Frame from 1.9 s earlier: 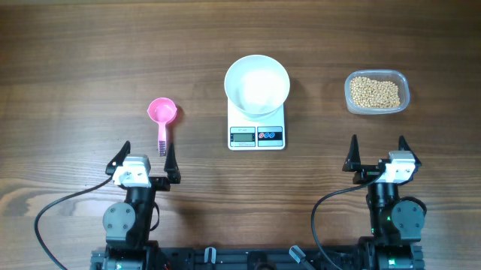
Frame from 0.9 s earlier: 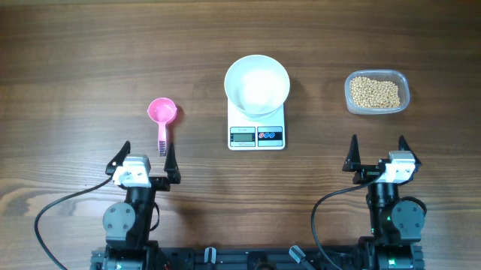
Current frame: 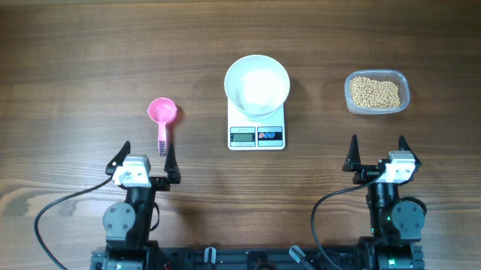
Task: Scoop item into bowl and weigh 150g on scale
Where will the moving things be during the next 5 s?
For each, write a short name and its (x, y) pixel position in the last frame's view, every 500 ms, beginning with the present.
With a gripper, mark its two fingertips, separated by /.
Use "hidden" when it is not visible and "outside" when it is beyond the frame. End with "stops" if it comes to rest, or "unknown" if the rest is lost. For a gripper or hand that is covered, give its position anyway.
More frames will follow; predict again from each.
pink measuring scoop: (162, 120) (162, 120) (162, 120) (162, 120) (162, 120) (162, 120) (162, 120) (162, 120) (163, 120) (160, 118) (163, 76)
robot's left gripper: (129, 142)/(170, 144) (141, 134)/(183, 144) (86, 108)/(138, 104) (106, 111)/(142, 95) (140, 132)/(161, 117) (153, 139)/(171, 126) (166, 132)/(181, 124) (161, 132)/(171, 125) (163, 131)/(169, 127) (166, 128)/(167, 128) (172, 91)/(172, 91)

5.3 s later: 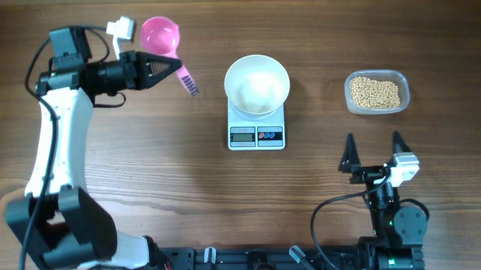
pink measuring scoop: (167, 46) (204, 12) (237, 12) (271, 12) (275, 17) (276, 19) (277, 19) stops
robot's left gripper: (181, 62)/(181, 62) (226, 4)/(226, 4) (264, 12)/(264, 12) (286, 25)/(286, 24) (291, 31)/(291, 31) stops
robot's right gripper: (350, 134)/(392, 132) (379, 102)/(400, 97) (317, 40)/(306, 49) (295, 39)/(289, 51) (297, 43)/(294, 50) (297, 44)/(295, 49) (297, 44)/(295, 49) (299, 43)/(297, 47) (298, 44)/(298, 45) (298, 45)/(298, 45) (294, 51)/(294, 51)

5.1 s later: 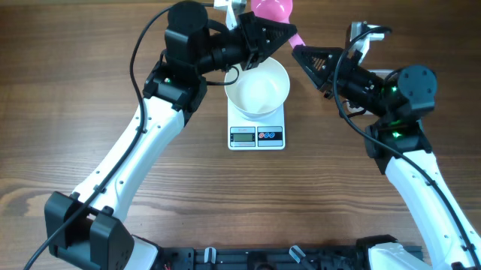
pink measuring scoop: (280, 19) (278, 18) (277, 16) (279, 15) (280, 14) (280, 14) (280, 13) (305, 7) (349, 40) (393, 77) (415, 78)
robot's left gripper: (294, 30)/(294, 29) (293, 28)/(293, 28) (292, 26)/(292, 26) (293, 25)/(293, 25) (295, 24)/(295, 24) (296, 24)/(296, 24) (296, 24)/(296, 23) (290, 36)/(307, 14) (257, 50)/(278, 31) (199, 64)/(234, 54) (223, 108)/(232, 107)
robot's right gripper: (294, 51)/(294, 51) (298, 44)/(297, 47) (300, 41)/(298, 46) (300, 41)/(298, 45) (301, 41)/(299, 44) (301, 40)/(300, 43) (301, 41)/(301, 41) (318, 33)/(317, 34) (374, 45)/(374, 45) (395, 101)/(395, 102) (417, 90)/(417, 90)

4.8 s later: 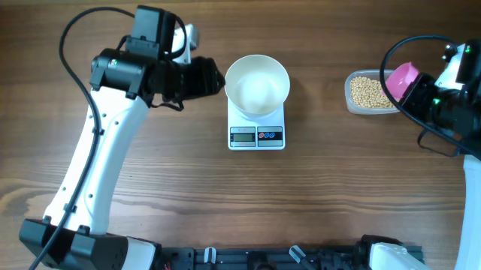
pink measuring scoop: (407, 85) (421, 72) (428, 65) (430, 57) (424, 57) (425, 52) (423, 51) (421, 51) (419, 51) stops
robot's left gripper: (204, 88)/(225, 84) (244, 137)/(244, 137) (256, 135)/(256, 135) (260, 136)/(260, 136) (267, 136)/(267, 136) (266, 132)/(266, 132) (262, 127)/(262, 127) (262, 131)/(263, 131) (264, 129)/(264, 129) (263, 133)/(263, 133) (263, 134)/(263, 134)
robot's right gripper: (410, 95)/(411, 95) (424, 85)/(424, 85) (427, 79)/(427, 79) (428, 71)/(428, 72) (422, 68)/(423, 68) (423, 65)/(423, 65) (423, 65)/(423, 65) (420, 64)/(420, 64) stops

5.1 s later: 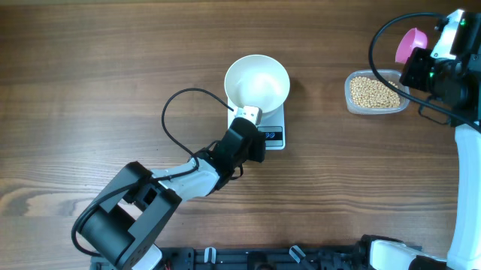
pink measuring scoop: (417, 52) (417, 52) (417, 52) (417, 52) (417, 52) (416, 54) (416, 56) (416, 56) (406, 55) (392, 57) (387, 61)
robot's left gripper: (263, 134)/(263, 134) (264, 131)/(264, 131) (263, 132)/(263, 132) (264, 132)/(264, 132) (264, 133)/(264, 133) (263, 133)/(263, 133) (262, 134)/(262, 134) (262, 135)/(262, 135) (259, 137)/(259, 137) (140, 105)/(153, 105) (118, 108)/(158, 94)
robot's right gripper: (416, 64)/(416, 64) (416, 65)/(416, 65) (416, 65)/(416, 65) (416, 65)/(416, 65) (416, 65)/(416, 65) (415, 67)/(415, 67) (415, 68)/(415, 68) (415, 69)/(415, 69) (408, 68)/(409, 68) (394, 67)/(394, 67) (391, 75)/(391, 75)

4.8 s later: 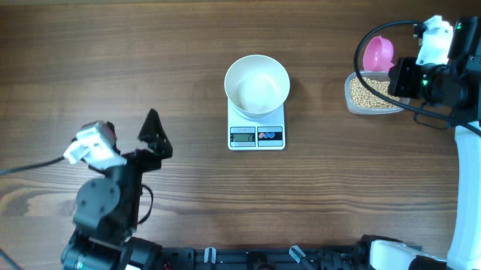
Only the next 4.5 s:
pink measuring scoop: (386, 60) (389, 62) (392, 65) (392, 65) (393, 65) (395, 63) (402, 53) (406, 52) (403, 63) (401, 77)
robot's left gripper: (112, 122)/(153, 110) (95, 84)/(132, 64) (101, 82)/(134, 63) (120, 93)/(153, 77) (133, 107)/(169, 97) (133, 107)/(169, 97) (133, 107)/(169, 97) (133, 107)/(169, 97) (146, 108)/(179, 100) (152, 105)/(184, 100)
robot's right gripper: (392, 72)/(392, 72) (394, 77)/(394, 77) (398, 77)/(399, 77) (400, 71)/(400, 71) (400, 72)/(400, 71) (399, 76)/(399, 76) (408, 64)/(409, 64) (409, 67)/(410, 67) (407, 73)/(407, 73) (406, 85)/(406, 85)

